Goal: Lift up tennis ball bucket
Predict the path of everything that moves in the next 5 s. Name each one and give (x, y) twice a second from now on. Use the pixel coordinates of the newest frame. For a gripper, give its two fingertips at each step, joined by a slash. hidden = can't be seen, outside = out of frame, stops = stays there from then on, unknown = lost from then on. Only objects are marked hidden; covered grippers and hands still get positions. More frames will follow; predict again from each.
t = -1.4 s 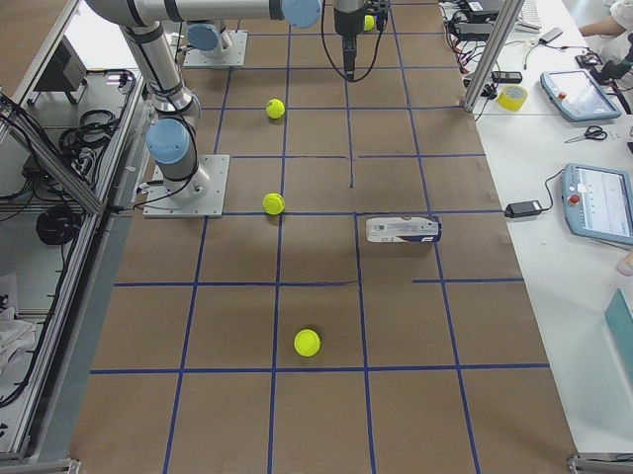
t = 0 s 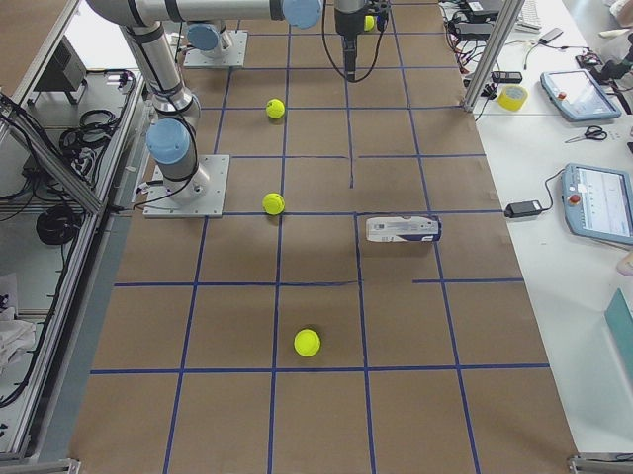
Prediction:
white tennis ball can: (404, 229) (404, 229) (404, 229) (404, 229) (404, 229) (404, 229) (404, 229) (404, 229) (404, 229) (405, 211) (406, 187)
robot's right gripper: (353, 61)/(352, 80) (353, 63)/(353, 82) (355, 69)/(355, 88) (364, 78)/(363, 98) (382, 112)/(384, 133) (390, 165)/(392, 188) (396, 206)/(398, 229) (397, 218)/(400, 241) (395, 221)/(398, 243) (396, 224)/(398, 243) (398, 214)/(401, 230)

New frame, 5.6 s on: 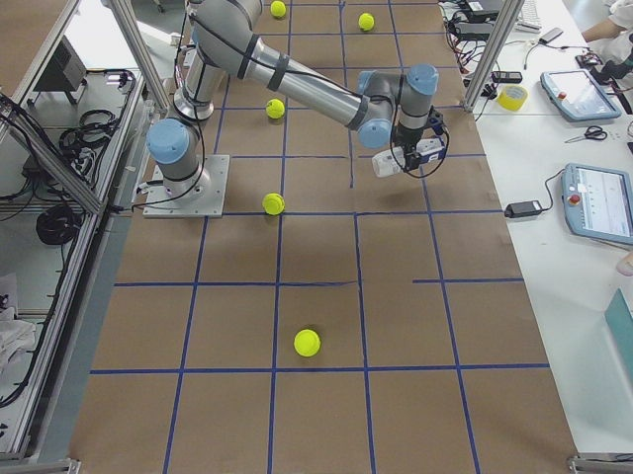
white tennis ball can: (408, 157) (398, 116) (392, 95) (388, 86) (385, 79) (383, 80) stops
robot's left gripper: outside outside outside outside outside outside outside outside (359, 7)/(363, 11) (371, 32)/(375, 32) (373, 50)/(378, 47)
robot's right gripper: (398, 161)/(406, 175) (387, 118)/(401, 127) (378, 95)/(395, 98) (376, 89)/(394, 87) (375, 87)/(391, 82) (371, 89)/(388, 85) (371, 82)/(392, 77) (384, 57)/(407, 49) (400, 45)/(424, 47) (380, 56)/(397, 69) (369, 52)/(375, 71)

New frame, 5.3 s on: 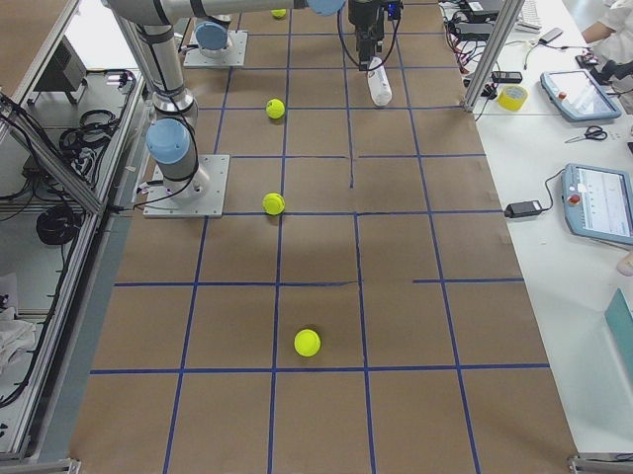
white tennis ball can: (379, 81) (379, 81) (379, 81) (383, 75) (390, 64) (389, 59) (387, 58) (383, 59) stops
robot's left gripper: (371, 58)/(378, 54) (369, 65)/(376, 61) (370, 68)/(374, 66) (381, 60)/(381, 60) (395, 44)/(395, 44) (393, 44)/(393, 44) (386, 48)/(386, 48) (380, 51)/(380, 52) (374, 32)/(375, 45) outside/(366, 11) outside
robot's right gripper: (357, 52)/(359, 71) (345, 50)/(347, 69) stops

